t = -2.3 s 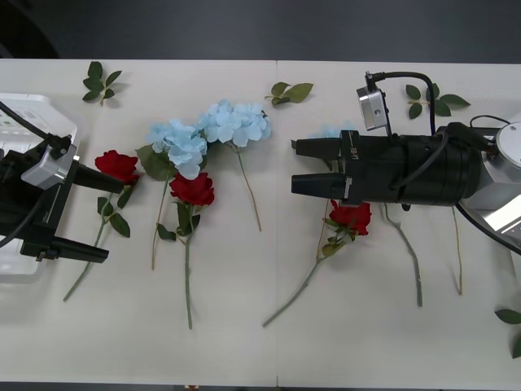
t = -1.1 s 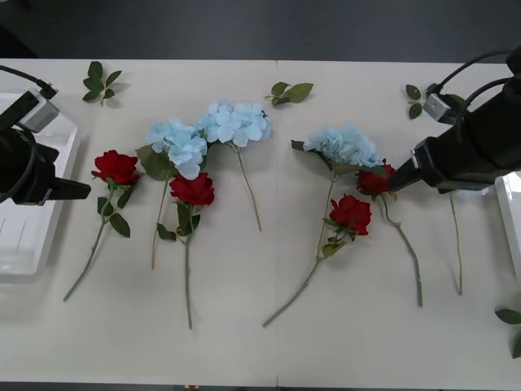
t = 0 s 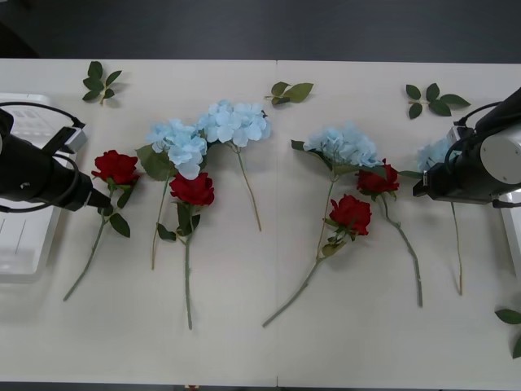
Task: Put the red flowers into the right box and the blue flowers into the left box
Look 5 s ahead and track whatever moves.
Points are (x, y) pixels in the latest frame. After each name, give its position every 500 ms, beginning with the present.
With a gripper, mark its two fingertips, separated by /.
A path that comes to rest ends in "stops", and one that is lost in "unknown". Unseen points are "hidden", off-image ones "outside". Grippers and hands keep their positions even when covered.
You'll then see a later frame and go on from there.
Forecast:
red rose: (107, 208) (107, 208) (107, 208) (107, 208) (108, 207) (109, 199) (100, 178) (101, 143) (147, 124) (202, 105) (252, 81)
blue hydrangea: (449, 190) (449, 190) (448, 191) (430, 161) (406, 112) (366, 87) (323, 80) (319, 79) (321, 84) (314, 111) (304, 149)
robot's left gripper: (105, 203)/(69, 193) (105, 215)/(68, 206) (114, 227)/(78, 216) (119, 227)/(85, 217) (111, 227)/(108, 226) (110, 212)/(109, 212) (100, 199)/(100, 199) (89, 177)/(89, 177) (152, 160)/(152, 160) (216, 140)/(216, 140) (263, 113)/(263, 113)
robot's right gripper: (418, 192)/(463, 196) (430, 197)/(456, 199) (444, 204)/(444, 204) (424, 172)/(424, 172) (391, 130)/(391, 130) (353, 106)/(353, 106) (304, 108)/(304, 108) (302, 106)/(302, 105) (304, 114)/(304, 114) (292, 149)/(292, 149) (287, 171)/(287, 171)

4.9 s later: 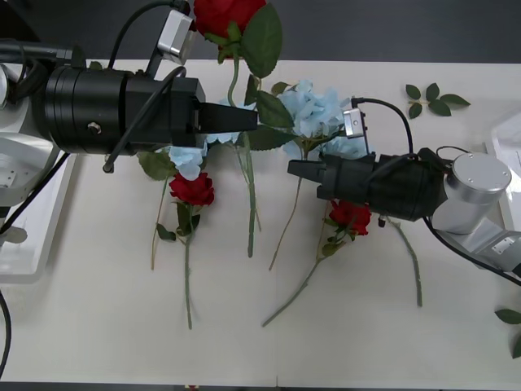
red rose: (246, 86) (278, 60) (287, 52) (291, 46) (291, 46) (291, 46) (291, 46) (291, 46) (291, 46) (293, 48) (327, 65)
blue hydrangea: (305, 146) (300, 160) (304, 170) (307, 181) (306, 190) stops
robot's left gripper: (255, 120)/(255, 120) (287, 79)/(287, 79) (301, 57)/(301, 58) (301, 57)/(301, 58) (301, 57)/(301, 58) (301, 57)/(301, 58) (301, 57)/(301, 58) (301, 57)/(301, 58) (301, 57)/(301, 58) (301, 57)/(300, 58) (305, 51)/(298, 62)
robot's right gripper: (288, 165)/(288, 165) (287, 175)/(289, 175) (277, 177)/(298, 174) (294, 191)/(316, 181) (349, 160)/(356, 153) (372, 170)/(368, 153) (336, 176)/(327, 155) (296, 151)/(300, 129) (273, 136)/(276, 131) (274, 130)/(274, 129) (275, 128)/(275, 128)

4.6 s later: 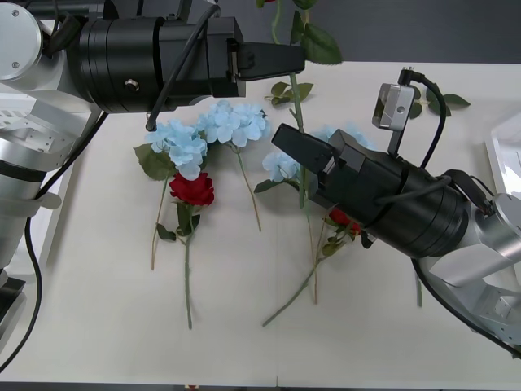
red rose: (293, 49) (335, 69) (377, 90) (411, 106) hidden hidden hidden hidden hidden hidden hidden
robot's left gripper: (302, 56)/(300, 59) (305, 51)/(298, 62) (283, 64)/(275, 72) (193, 107)/(180, 99) (133, 152)/(109, 139) (120, 180)/(87, 167) (157, 199)/(119, 187) (165, 194)/(125, 182) (174, 193)/(134, 182) (174, 200)/(137, 187) (157, 193)/(153, 192)
robot's right gripper: (275, 128)/(275, 128) (275, 128)/(275, 128) (330, 156)/(330, 156) (446, 166)/(446, 166) outside outside outside outside outside (488, 206)/(518, 204) (460, 200)/(496, 189)

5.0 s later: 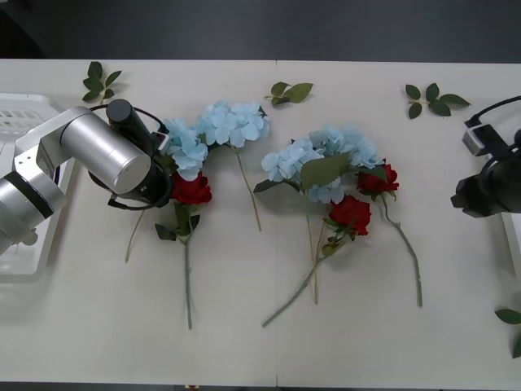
red rose: (388, 211) (388, 211) (388, 211) (388, 211) (388, 211) (387, 211) (386, 204) (483, 152) hidden hidden hidden
blue hydrangea: (168, 168) (154, 140) (68, 100) (16, 113) (0, 133) (6, 150) (16, 163) stops
robot's left gripper: (157, 193)/(153, 192) (146, 178)/(146, 178) (59, 129)/(58, 129) outside outside outside outside outside (56, 182)/(20, 168) (135, 210)/(91, 198) (180, 230)/(135, 224)
robot's right gripper: (460, 200)/(496, 189) (416, 209)/(448, 194) (398, 226)/(426, 210) (380, 227)/(407, 213) (376, 228)/(402, 214) (386, 222)/(388, 221) (387, 213)/(388, 213) (483, 165)/(483, 165) outside outside outside

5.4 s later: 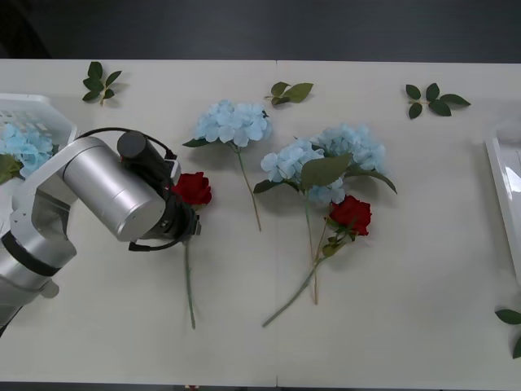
red rose: (186, 228) (186, 228) (186, 228) (183, 228) (182, 224) (180, 217) (173, 206) (175, 206) (185, 218) (193, 227) (193, 227)
robot's left gripper: (197, 229)/(153, 225) (209, 233)/(168, 229) (201, 238)/(174, 236) (191, 239)/(183, 239) (188, 238)/(188, 238) (185, 227)/(185, 227) (177, 215)/(176, 215) (172, 204)/(172, 204) (183, 206)/(160, 201) (189, 213)/(146, 196) (192, 234)/(155, 214)
robot's right gripper: outside outside (503, 178)/outside (451, 182)/(507, 183) (401, 204)/(459, 219) (356, 218)/(406, 245) (334, 222)/(378, 248) (320, 224)/(360, 251) (327, 234)/(366, 259) (321, 234)/(358, 259) (324, 238)/(353, 255)

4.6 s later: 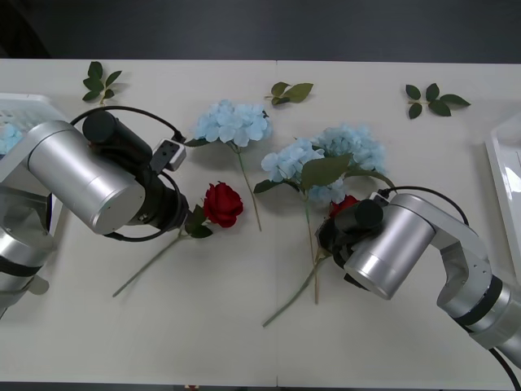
red rose: (193, 227) (193, 227) (193, 227) (193, 227) (191, 225) (184, 217) (188, 205) (208, 192) (228, 163) (252, 114) (262, 83)
red rose: (332, 244) (332, 244) (333, 245) (334, 246) (337, 245) (369, 229) (447, 202) (498, 189) hidden hidden hidden
robot's left gripper: (188, 217)/(147, 198) (194, 234)/(157, 214) (197, 237)/(162, 216) (195, 237)/(160, 216) (193, 237)/(158, 217) (180, 229)/(170, 223) (182, 221)/(182, 221) (209, 216)/(208, 216) (220, 194)/(219, 194) (267, 154)/(267, 154) (277, 100)/(277, 100)
robot's right gripper: (320, 234)/(357, 259) (324, 238)/(352, 254) (327, 240)/(349, 253) (336, 243)/(342, 247) (340, 243)/(340, 243) (361, 225)/(361, 225) (454, 189)/(454, 189) outside outside outside outside

